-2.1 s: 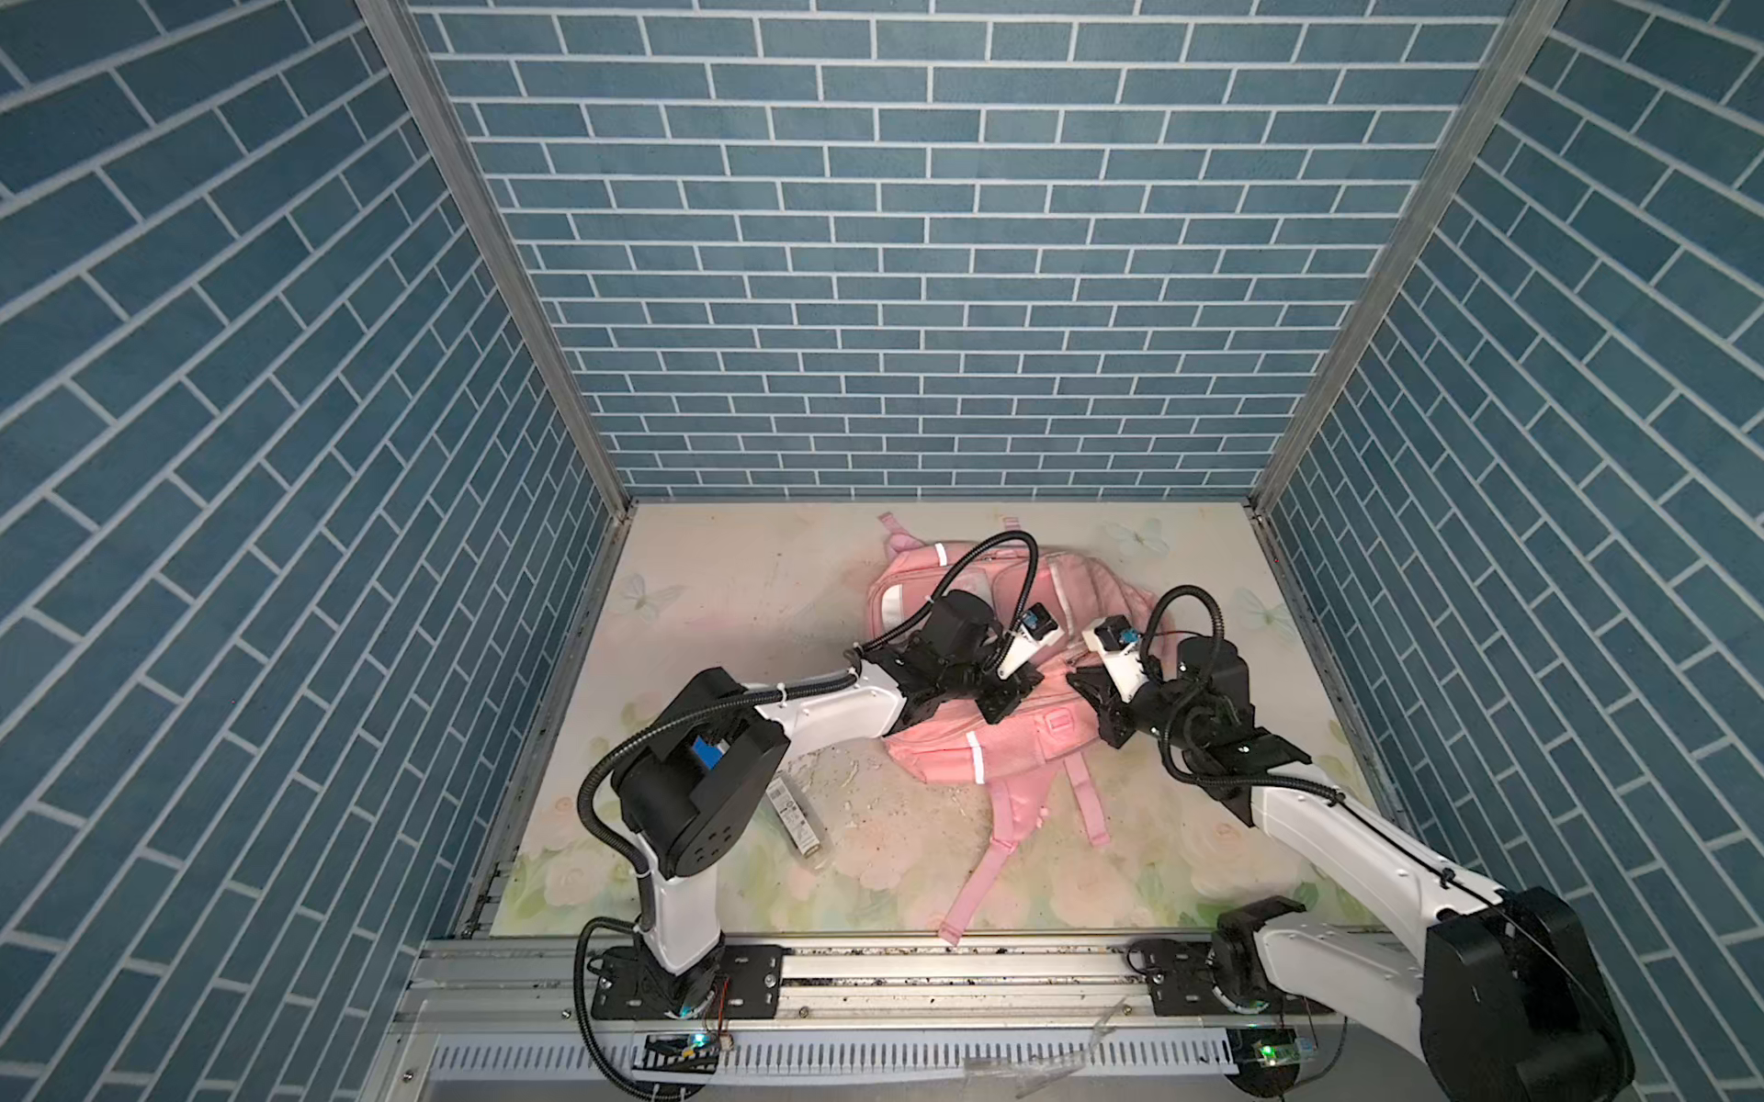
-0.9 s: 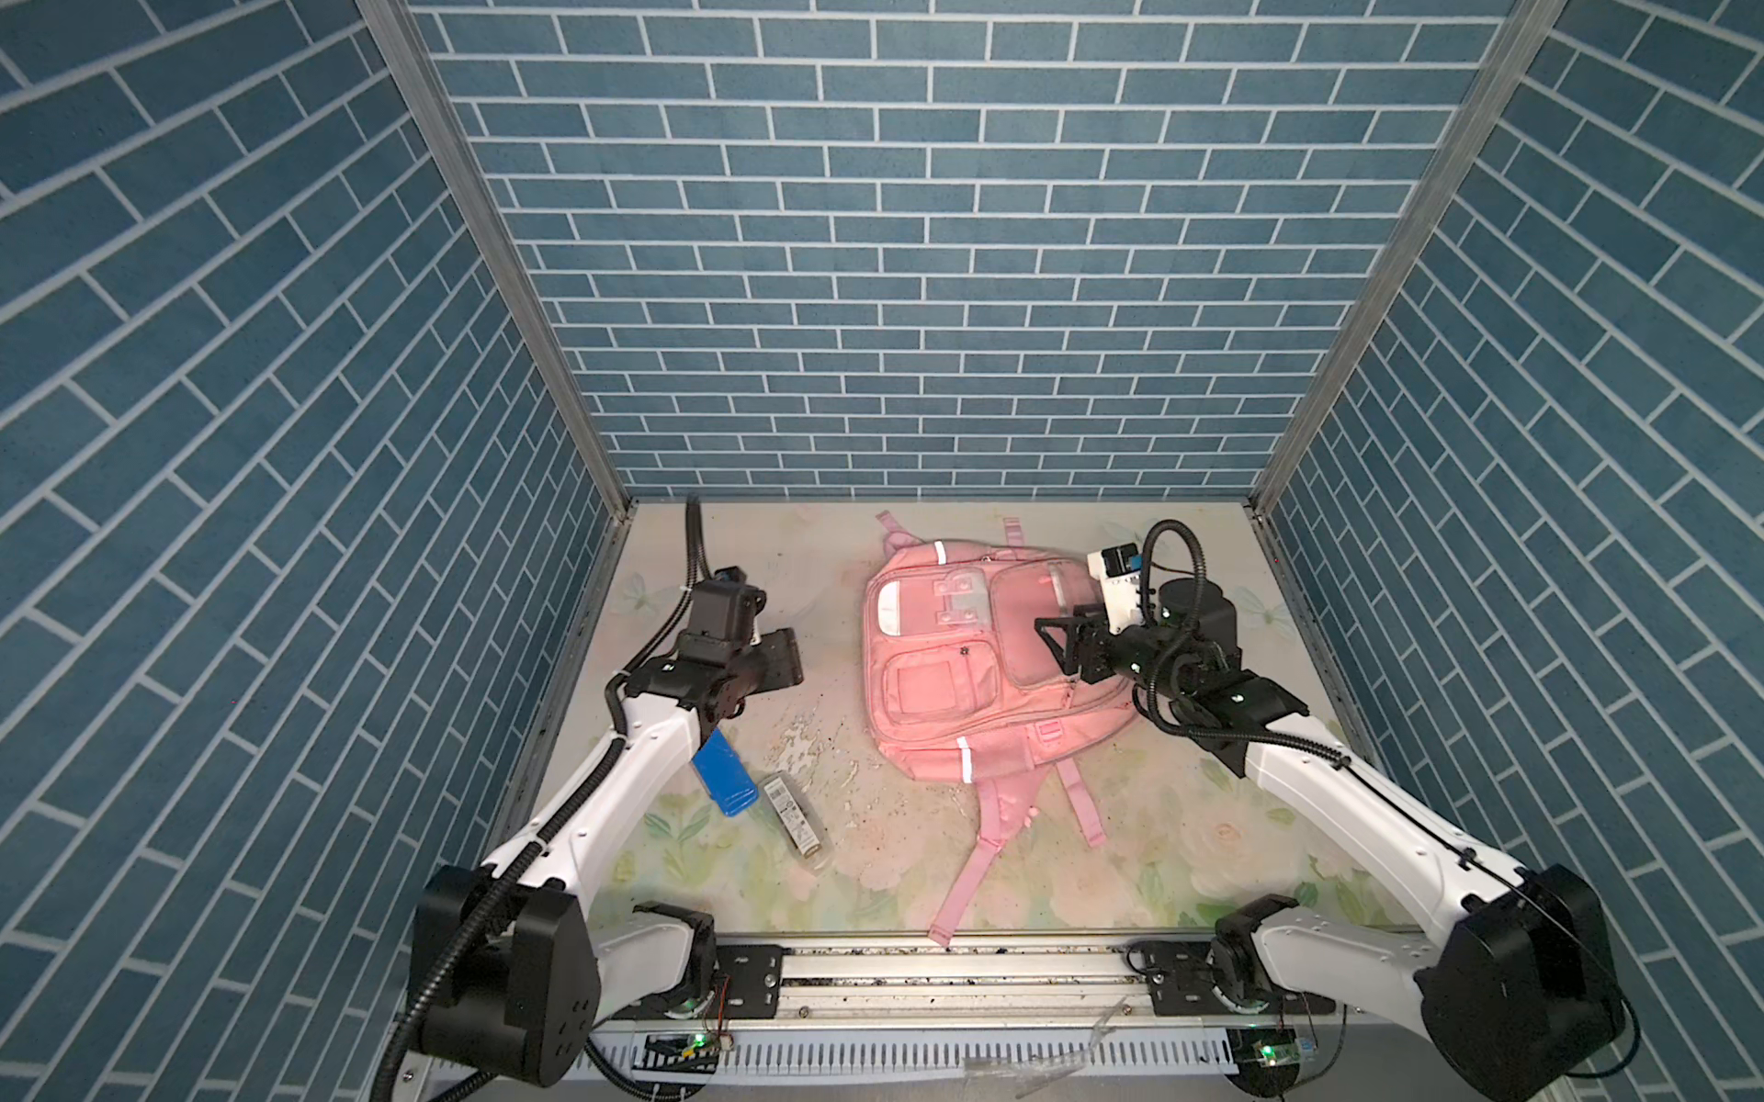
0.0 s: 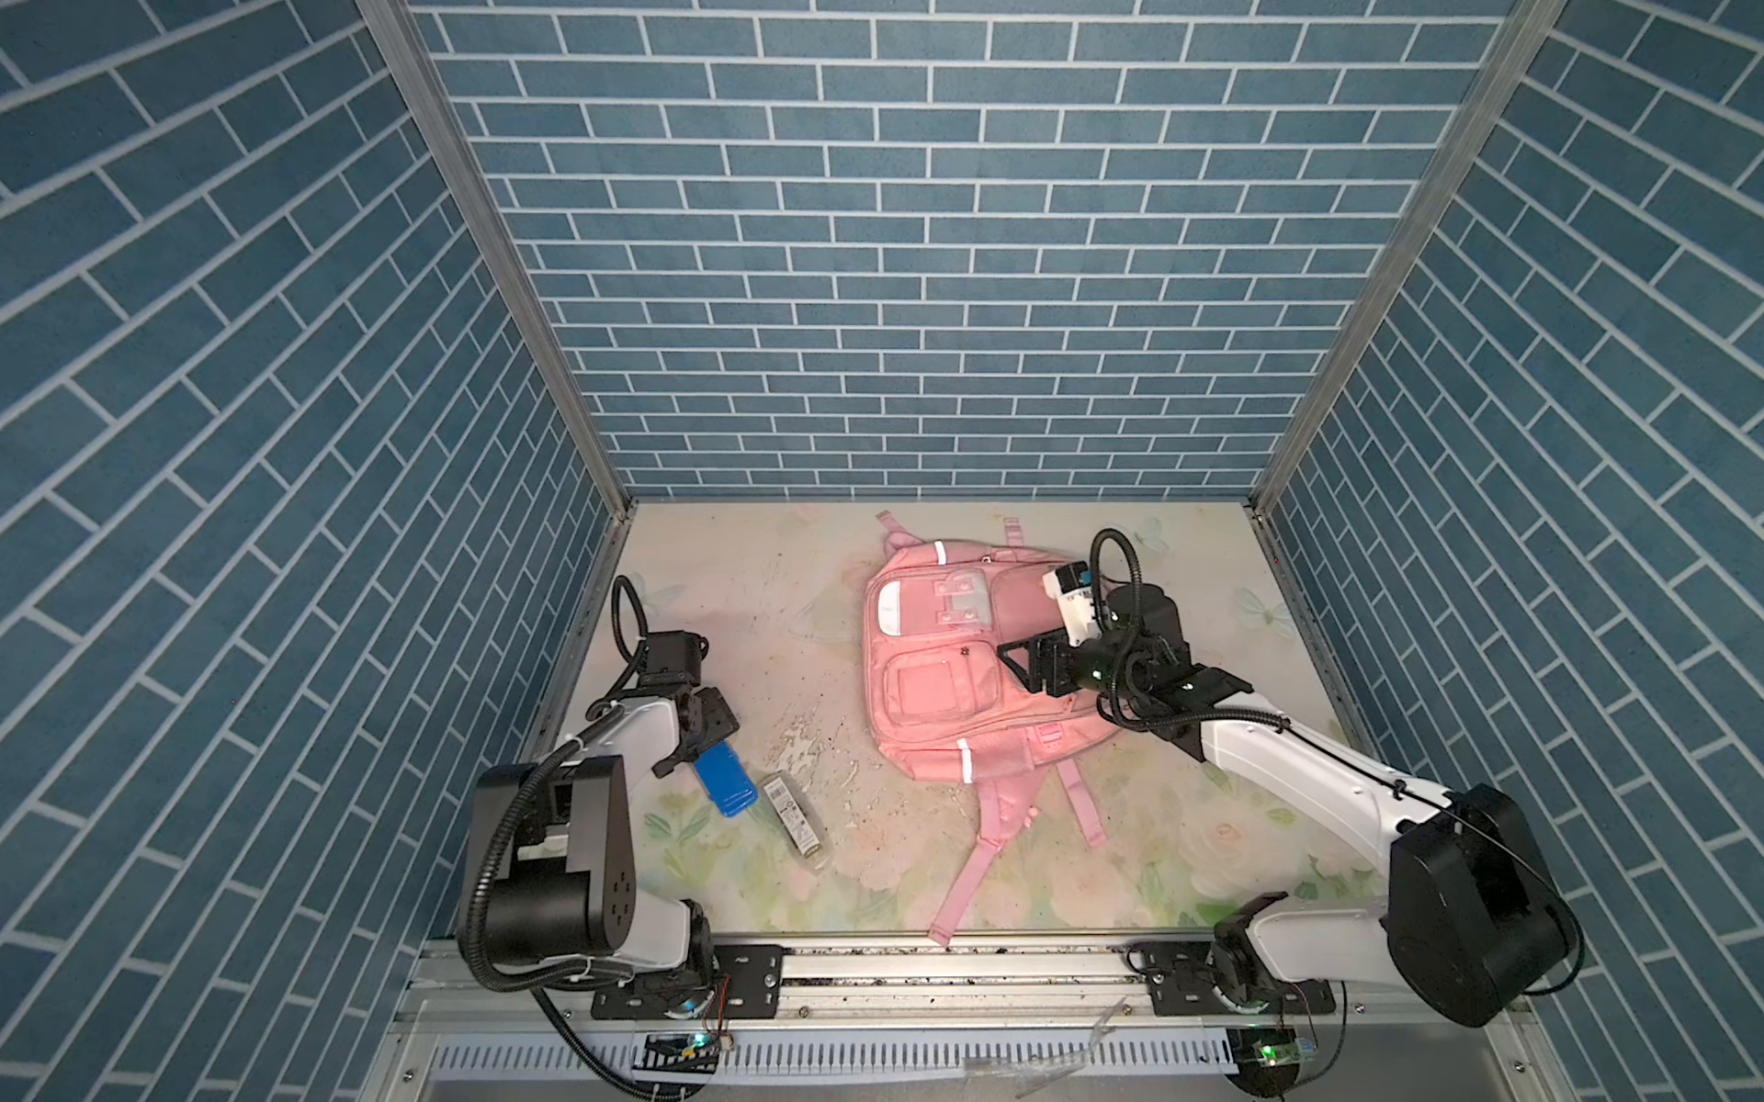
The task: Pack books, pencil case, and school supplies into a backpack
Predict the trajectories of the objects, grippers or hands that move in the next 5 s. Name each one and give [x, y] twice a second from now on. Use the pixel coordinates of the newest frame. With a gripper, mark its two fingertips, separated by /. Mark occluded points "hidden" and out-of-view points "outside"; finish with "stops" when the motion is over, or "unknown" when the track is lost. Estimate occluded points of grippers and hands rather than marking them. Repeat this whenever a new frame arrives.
blue pencil case: [722, 774] [730, 774] [788, 722] [899, 620] [958, 609] [1041, 599] [1202, 606] [1199, 628] [1183, 624] [1115, 634] [1073, 646]
left gripper: [714, 747]/[736, 730] [714, 747]/[736, 733] [772, 692]/[791, 673] [888, 588]/[902, 564] [937, 580]/[949, 553] [984, 583]/[992, 546] [1160, 672]/[1182, 647] [1158, 680]/[1171, 667] [1123, 651]/[1135, 639] [1061, 678]/[1069, 665] [1032, 697]/[1038, 683]
right gripper: [1023, 683]/[998, 647] [1014, 692]/[987, 656] [1005, 683]/[975, 646] [982, 668]/[948, 628] [977, 668]/[949, 634] [1056, 653]/[1038, 624] [1194, 656]/[1199, 631] [1191, 675]/[1196, 647] [1179, 668]/[1173, 641] [1116, 674]/[1104, 648] [1073, 678]/[1061, 653]

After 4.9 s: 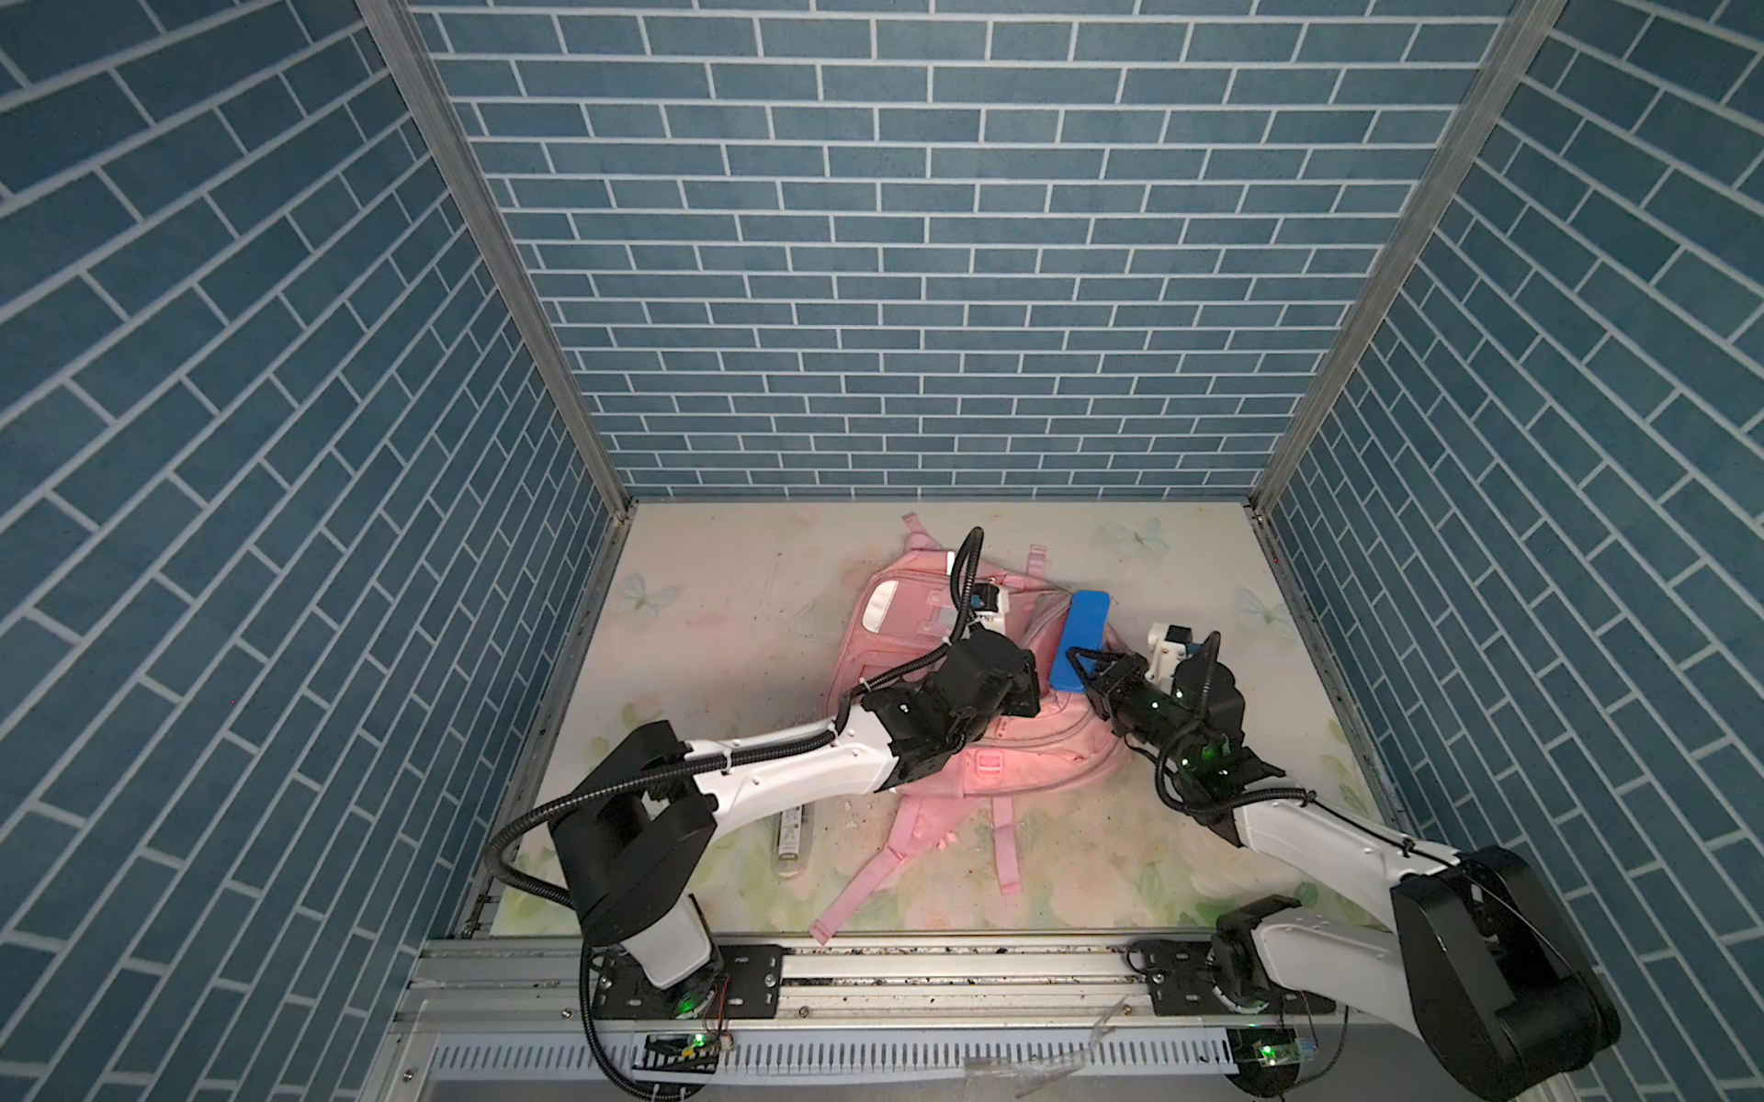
blue pencil case: [1080, 642] [1045, 661] [1034, 658] [1034, 656] hidden hidden hidden hidden hidden hidden hidden
slim clear stationery box: [794, 818] [794, 818] [794, 818] [794, 818] [793, 820] [792, 824] [793, 829] [797, 835] [833, 702] [894, 637] [940, 622]
left gripper: [1034, 697]/[1039, 683] [1025, 697]/[1031, 683] [1025, 697]/[1031, 683] [1015, 683]/[1021, 665] [943, 684]/[954, 657] [841, 770]/[866, 756] [782, 820]/[811, 815] [786, 818]/[808, 815] [829, 685]/[847, 673] [889, 620]/[908, 601] [900, 612]/[911, 583]
right gripper: [1080, 678]/[1067, 653] [1045, 680]/[1036, 653] [1069, 680]/[1050, 653] [1077, 667]/[1058, 642] [1143, 670]/[1127, 637] [1147, 678]/[1134, 645] [1149, 683]/[1137, 650] [1147, 683]/[1133, 650] [1069, 692]/[1039, 648] [956, 689]/[921, 645] [973, 674]/[946, 638]

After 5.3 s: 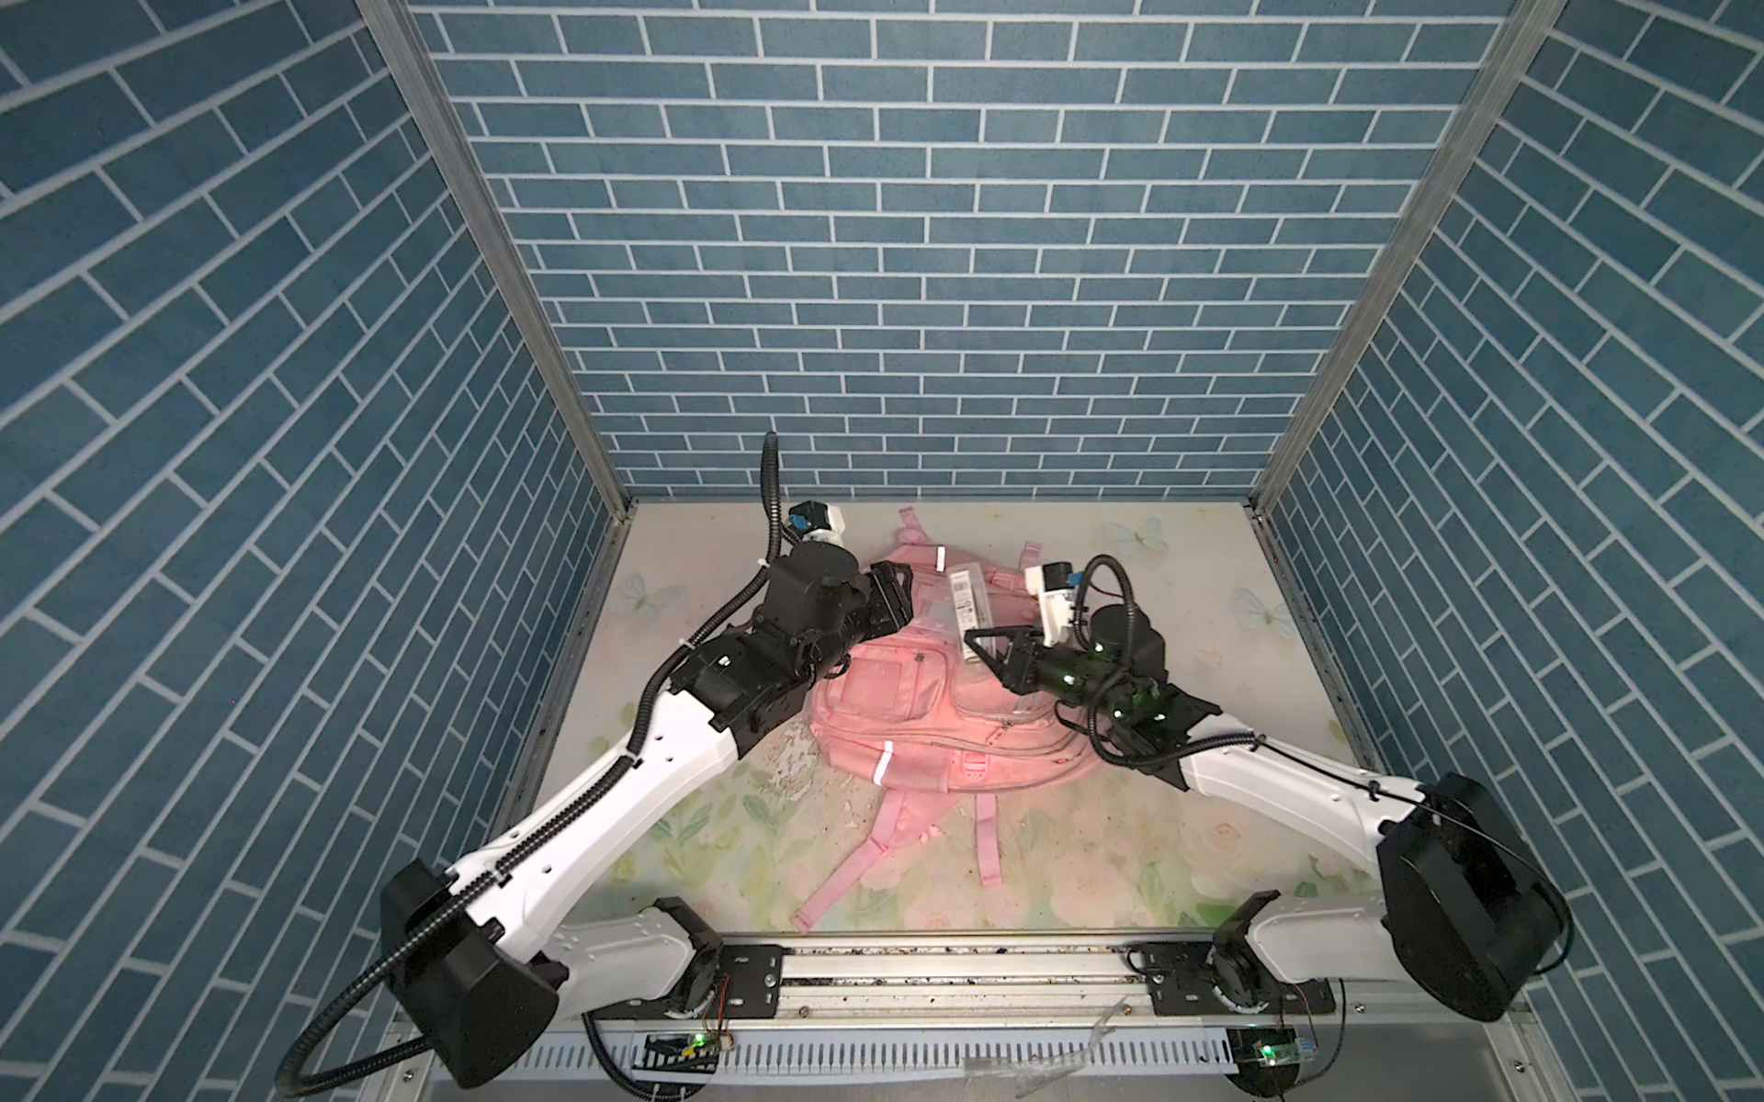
pink backpack: [978, 669] [978, 669] [978, 669] [978, 669] [967, 671] [957, 672] [949, 672] [943, 672] [960, 672] [978, 675] [996, 675]
slim clear stationery box: [967, 614] [1169, 590] [1181, 624] [1170, 636] [1103, 652] [1053, 660] hidden hidden hidden hidden hidden
left gripper: [904, 609]/[910, 573] [1050, 683]/[1059, 652] [1136, 692]/[1158, 668] [1108, 666]/[1123, 651] [1044, 683]/[1051, 670] [1013, 704]/[1019, 690] [1012, 706]/[1017, 693] [1010, 706]/[1015, 692] [1018, 695]/[1024, 681] [1039, 686]/[1045, 669] [1037, 666]/[1043, 652]
right gripper: [989, 664]/[967, 634] [1169, 636]/[1156, 606] [1181, 666]/[1168, 638] [1172, 676]/[1159, 650] [1107, 685]/[1094, 662] [1057, 687]/[1041, 667] [1037, 687]/[1024, 667] [1028, 686]/[1017, 662] [1076, 673]/[1056, 645] [1064, 683]/[1069, 675] [1078, 662]/[1079, 653]

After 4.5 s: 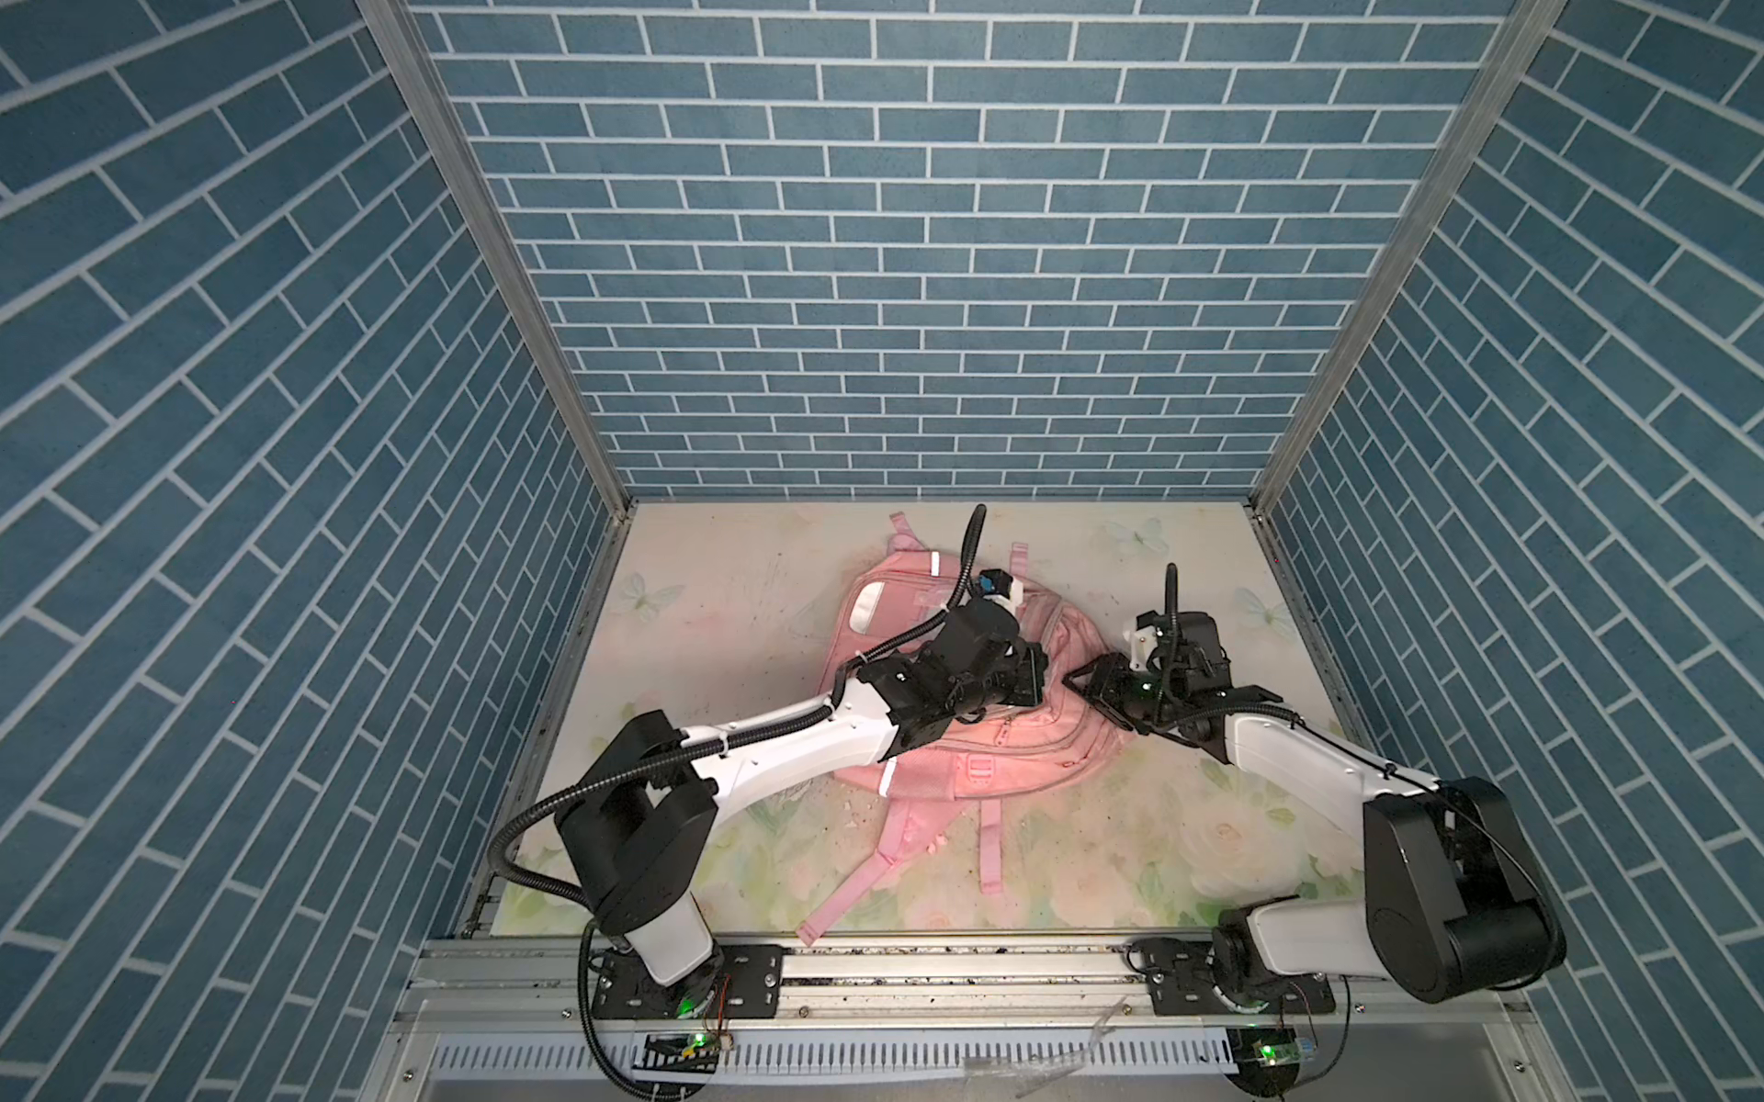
pink backpack: [978, 675] [996, 675] [1007, 672] [1007, 668] [1006, 667] [1009, 669] [1016, 677] stops
left gripper: [1039, 686]/[1045, 669] [1037, 666]/[1043, 652] [1038, 658]/[1045, 646] [1024, 706]/[1034, 692] [1017, 741]/[1028, 725] [1028, 736]/[1036, 725] [1043, 728]/[1050, 717] [1056, 722]/[1061, 711] [1050, 718]/[1056, 707] stops
right gripper: [1064, 683]/[1069, 675] [1078, 662]/[1079, 653] [1092, 643]/[1093, 635] [1127, 631]/[1125, 618] [1116, 683]/[1108, 664] [1097, 705]/[1089, 694] [1089, 711]/[1083, 700] stops

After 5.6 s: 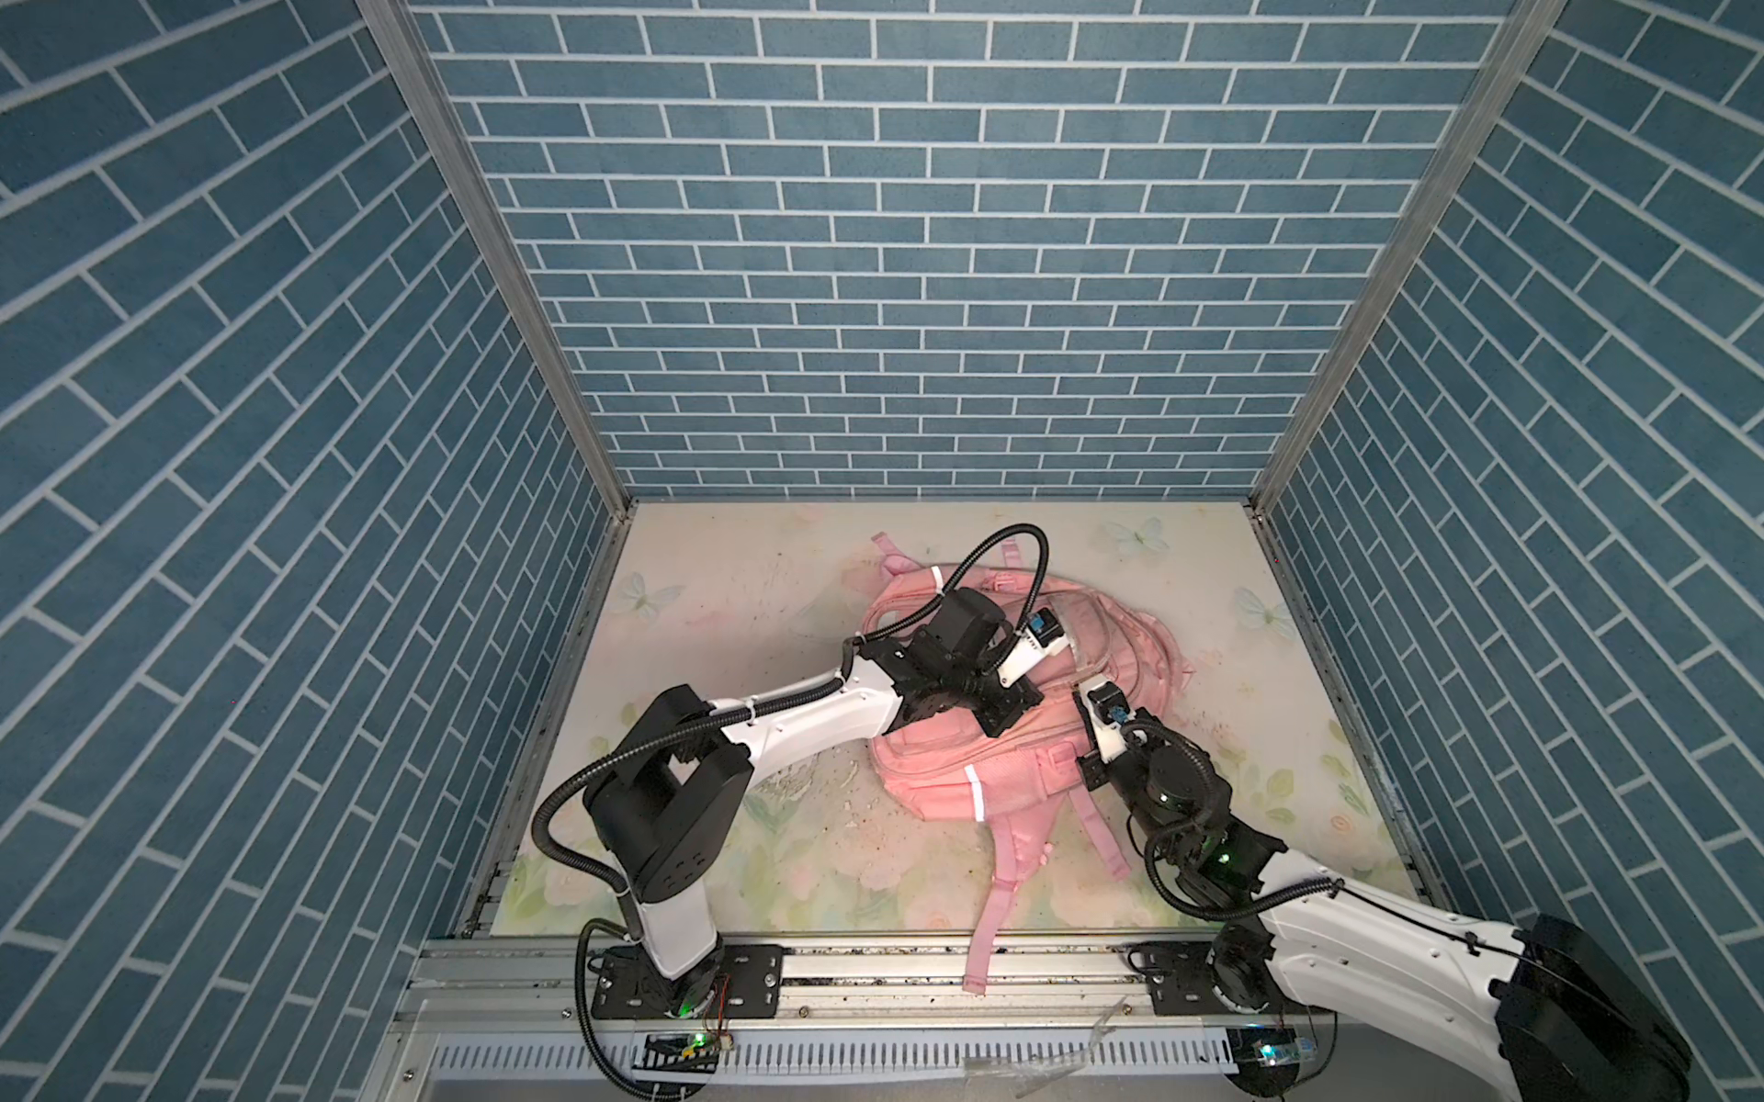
pink backpack: [1014, 692] [1006, 694] [981, 692] [976, 680] [971, 669] [970, 665] [966, 664] [988, 655] [992, 654] [968, 664] [965, 664]
left gripper: [1036, 705]/[1042, 694] [1023, 711]/[1028, 700] [987, 733]/[992, 719] [992, 730]/[1006, 709] [997, 728]/[1020, 699] [1013, 723]/[1031, 699] [997, 713]/[1007, 700] [931, 676]/[938, 665] [911, 666]/[924, 648] [967, 700]/[991, 671] [993, 709]/[1013, 678]
right gripper: [1080, 703]/[1075, 692] [1102, 694]/[1100, 683] [1089, 692]/[1083, 680] [1079, 697]/[1072, 685] [1069, 702]/[1061, 691] [1067, 705]/[1061, 694] [1073, 699]/[1068, 688] [1092, 678]/[1087, 667] [1083, 676]/[1078, 665] [1046, 696]/[1040, 685] [1037, 704]/[1031, 693]

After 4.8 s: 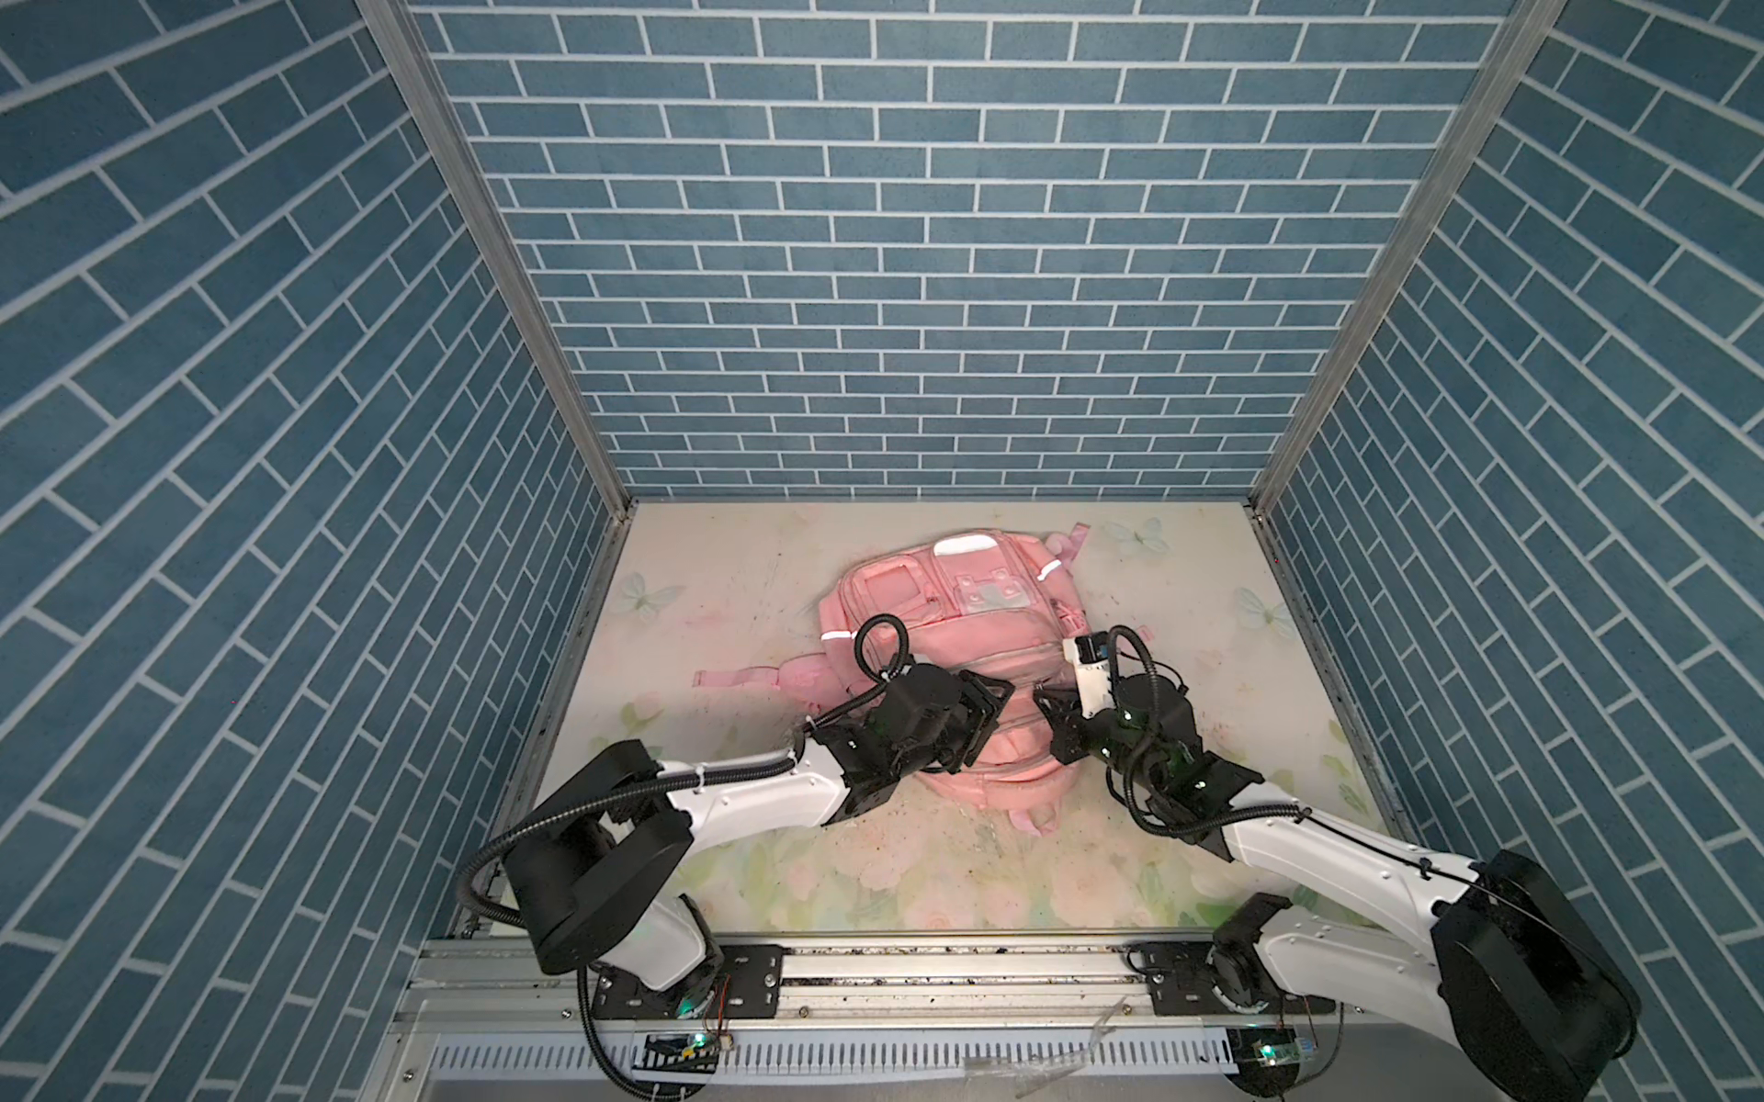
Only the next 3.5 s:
left gripper: [992, 716]/[1014, 686] [995, 697]/[1011, 667] [978, 699]/[991, 679] [963, 701]/[973, 688] [953, 697]/[961, 686] [919, 685]/[928, 674] [845, 676]/[856, 665] [771, 667]/[784, 656]
right gripper: [1039, 700]/[1034, 689] [1034, 711]/[1028, 700] [1040, 709]/[1035, 698] [1053, 701]/[1048, 690] [1068, 685]/[1062, 675] [1083, 673]/[1080, 664] [1116, 669]/[1119, 658] [1150, 666]/[1158, 653]

